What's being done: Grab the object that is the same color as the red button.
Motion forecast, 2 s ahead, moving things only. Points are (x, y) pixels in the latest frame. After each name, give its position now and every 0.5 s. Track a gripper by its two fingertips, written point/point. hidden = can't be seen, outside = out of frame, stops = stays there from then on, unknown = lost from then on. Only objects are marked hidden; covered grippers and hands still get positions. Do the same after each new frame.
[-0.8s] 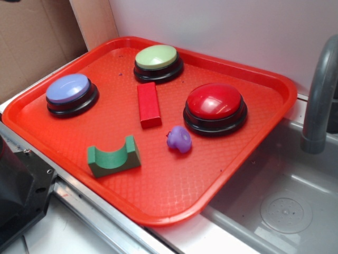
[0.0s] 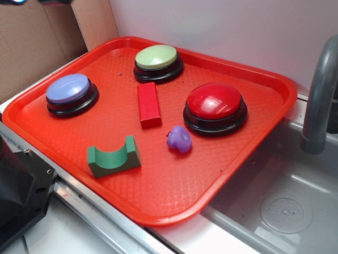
robot's right gripper: (28, 8)/(65, 6) (101, 46)/(148, 43) (134, 82)/(175, 73) (137, 104)/(174, 95) (145, 105)/(178, 98)

